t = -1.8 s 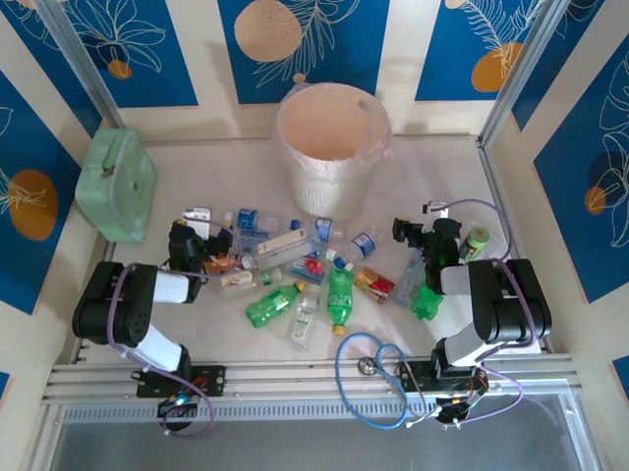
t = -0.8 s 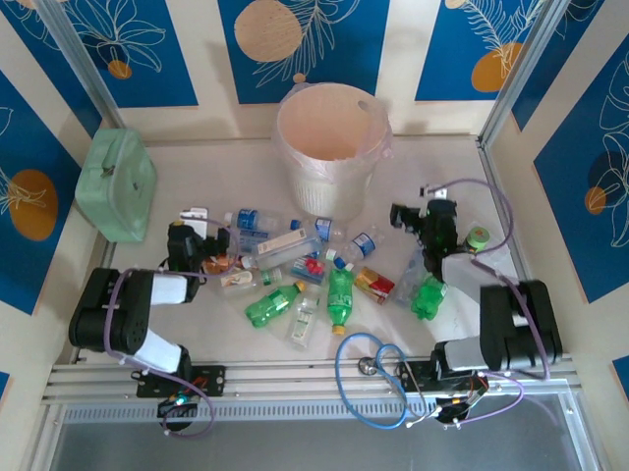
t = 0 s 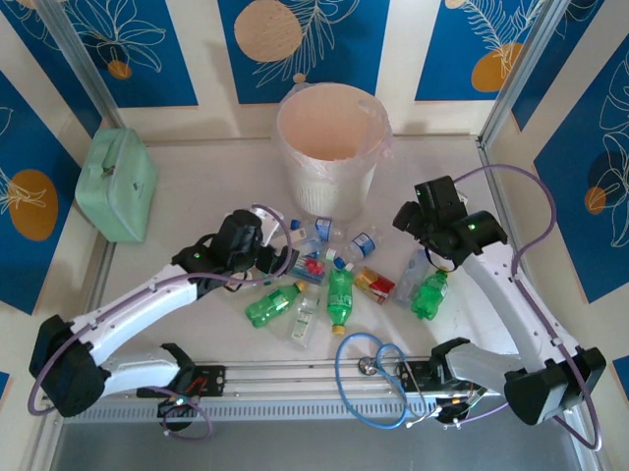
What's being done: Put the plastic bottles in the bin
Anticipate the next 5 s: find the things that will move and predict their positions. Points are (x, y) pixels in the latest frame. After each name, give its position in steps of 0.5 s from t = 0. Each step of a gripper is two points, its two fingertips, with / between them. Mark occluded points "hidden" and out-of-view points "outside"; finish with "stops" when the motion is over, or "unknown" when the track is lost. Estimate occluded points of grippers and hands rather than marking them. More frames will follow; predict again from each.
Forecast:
large clear bottle with long white label: (283, 249) (283, 249) (285, 247) (284, 249) (284, 250) (285, 252) (288, 253) (299, 197) (310, 140) (316, 106) hidden
clear bottle with green neck band: (250, 281) (250, 281) (249, 282) (247, 287) (247, 288) stops
brown coffee bottle: hidden (224, 264) (226, 266) (228, 267) (229, 269) (227, 273) (226, 278) stops
robot's left gripper: (260, 232)/(292, 250) (286, 233)/(302, 256) (292, 236)/(303, 254) (287, 229)/(297, 246) (286, 232)/(302, 259) (294, 235)/(305, 264) (300, 237)/(307, 255) (288, 197)/(301, 216) (290, 70)/(315, 78) (285, 70)/(314, 59) (264, 79)/(298, 63)
robot's right gripper: (407, 220)/(437, 237) (390, 226)/(419, 242) (394, 224)/(419, 241) (399, 223)/(423, 240) (399, 222)/(423, 240) (398, 225)/(422, 243) (400, 226)/(423, 244) (402, 226)/(424, 244) (401, 226)/(422, 244) (399, 226)/(420, 244) (401, 231)/(422, 249)

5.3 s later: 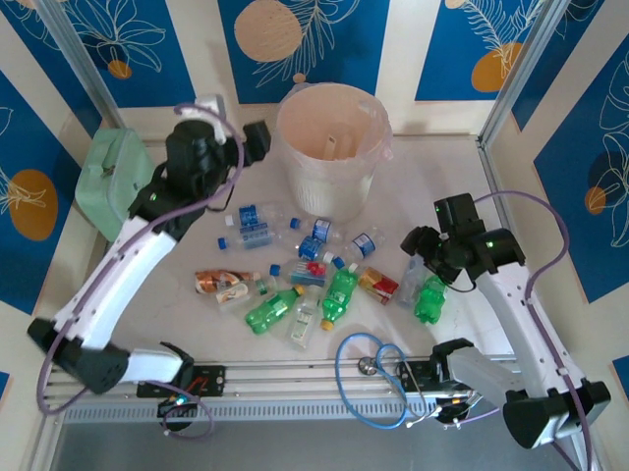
green bottle with yellow cap: (431, 296) (431, 296) (432, 296) (433, 292) (430, 288) (422, 224) (396, 158) (358, 91) hidden hidden hidden
robot's left gripper: (221, 132)/(260, 125) (240, 210)/(272, 211) (249, 217)/(278, 217) (250, 217)/(279, 216) (250, 217)/(279, 216) (248, 217)/(277, 215) (242, 219)/(272, 215) (240, 220)/(270, 216) (238, 220)/(269, 216) (220, 227)/(250, 215) (217, 231)/(242, 215)
robot's right gripper: (411, 248)/(435, 265) (422, 276)/(444, 293) (429, 291)/(446, 309) (421, 289)/(441, 308) (419, 290)/(436, 304) (415, 255)/(433, 270) (384, 142)/(403, 152) (341, 104)/(362, 113) (339, 110)/(362, 121) (352, 159)/(377, 167) (364, 224)/(389, 231)

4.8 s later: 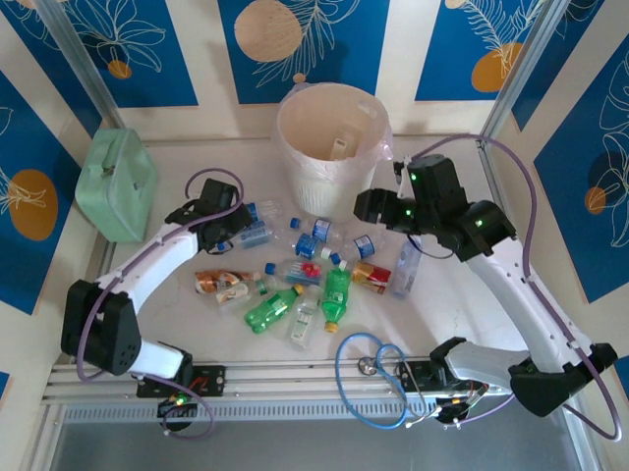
blue-label bottle with white cap: (255, 214) (255, 214) (255, 214) (256, 211) (257, 208) (257, 206) (258, 206) (253, 204) (250, 203) (233, 133) (283, 94)
robot's left gripper: (216, 235)/(242, 218) (218, 215)/(241, 198) (220, 220)/(231, 199) (226, 230)/(235, 208) (232, 226)/(239, 206) (223, 206)/(244, 186) (238, 202)/(268, 193) (234, 211)/(262, 207) (234, 212)/(253, 210) (223, 168)/(243, 164) (268, 89)/(289, 83)
robot's right gripper: (360, 205)/(384, 211) (364, 224)/(389, 232) (365, 226)/(389, 234) (365, 227)/(389, 235) (365, 231)/(389, 239) (363, 229)/(387, 236) (369, 229)/(395, 240) (379, 230)/(404, 244) (381, 230)/(405, 243) (386, 228)/(409, 242) (387, 232)/(410, 247)

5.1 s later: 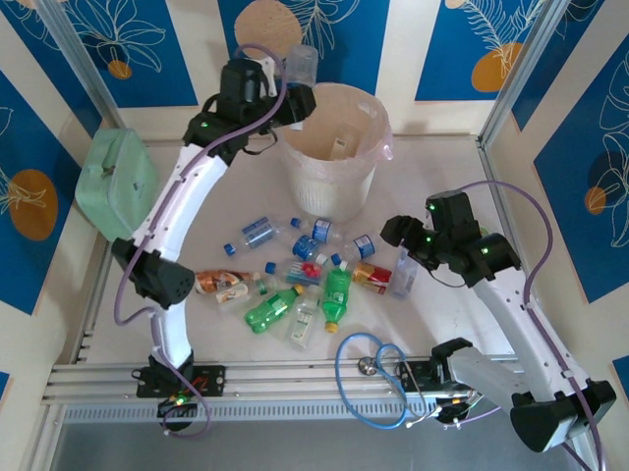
clear bluish bottle with pale cap: (406, 267) (406, 267) (406, 267) (406, 267) (406, 267) (405, 269) (411, 255) (409, 196) (378, 122) (351, 114) (343, 143)
robot's left gripper: (291, 103)/(311, 98) (303, 118)/(325, 112) (301, 123)/(327, 115) (275, 135)/(305, 130) (248, 192)/(282, 188) (249, 217)/(280, 211) (247, 218)/(277, 212) (246, 218)/(275, 211) (245, 221)/(274, 214) (244, 222)/(272, 214) (242, 226)/(271, 218)
robot's right gripper: (388, 233)/(410, 247) (388, 237)/(411, 251) (392, 236)/(415, 251) (401, 256)/(426, 274) (399, 266)/(422, 281) (396, 274)/(416, 286) (399, 275)/(417, 285) (397, 195)/(415, 207) (349, 128)/(366, 139) (334, 120)/(352, 132) (334, 117)/(355, 131)

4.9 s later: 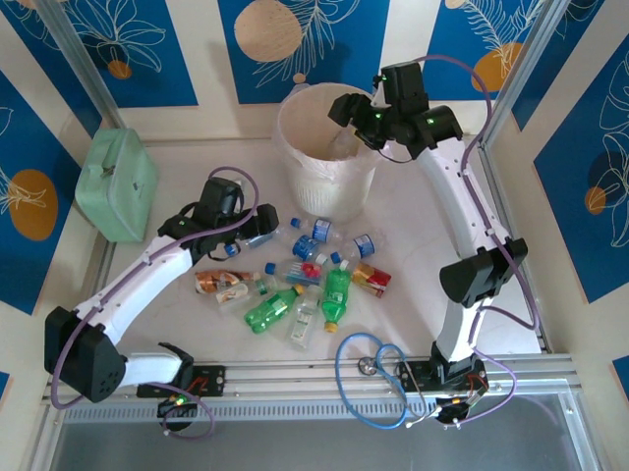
light-blue-label bottle with blue cap: (254, 235) (254, 235) (254, 235) (254, 235) (254, 235) (243, 226) (240, 215) (250, 182) (280, 145) (309, 110) hidden
robot's left gripper: (242, 225)/(271, 217) (234, 231)/(262, 221) (225, 240)/(257, 229) (233, 227)/(266, 234) (235, 228)/(264, 239) (230, 229)/(251, 233) (230, 219)/(248, 222) (226, 158)/(246, 157) (273, 94)/(293, 90) (301, 111)/(319, 106) (301, 115)/(324, 106)
robot's right gripper: (333, 116)/(354, 130) (341, 145)/(363, 156) (367, 213)/(390, 224) (375, 216)/(400, 230) (380, 215)/(404, 231) (380, 219)/(403, 234) (381, 219)/(403, 234) (383, 221)/(404, 235) (382, 225)/(403, 240) (380, 240)/(401, 254) (380, 239)/(401, 254)

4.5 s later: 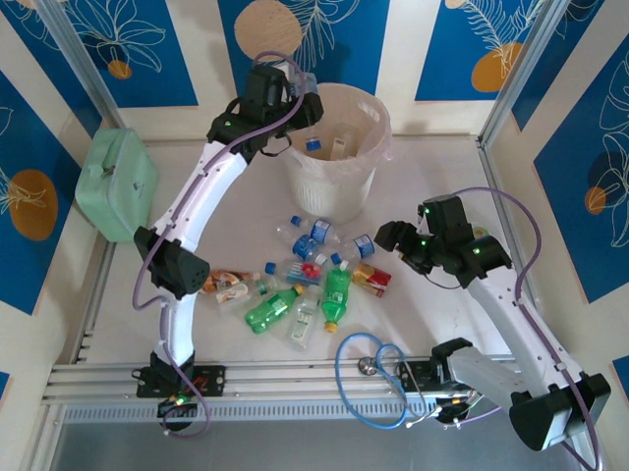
red and gold label bottle: (368, 278) (368, 278) (368, 278) (368, 278) (364, 275) (366, 280) (367, 283) (366, 284) (366, 275) (361, 194) (356, 122)
robot's left gripper: (300, 111)/(318, 106) (301, 115)/(324, 106) (274, 120)/(309, 113) (236, 180)/(268, 177) (238, 207)/(266, 201) (239, 214)/(265, 206) (237, 220)/(262, 211) (235, 228)/(258, 218) (233, 230)/(255, 220) (230, 234)/(252, 223) (228, 225)/(250, 215)
robot's right gripper: (380, 239)/(401, 254) (380, 239)/(401, 254) (377, 246)/(401, 261) (362, 263)/(391, 272) (356, 264)/(386, 267) (350, 271)/(379, 271) (351, 279)/(379, 279) (355, 286)/(377, 285) (353, 279)/(373, 277) (349, 202)/(368, 203) (348, 118)/(363, 126)

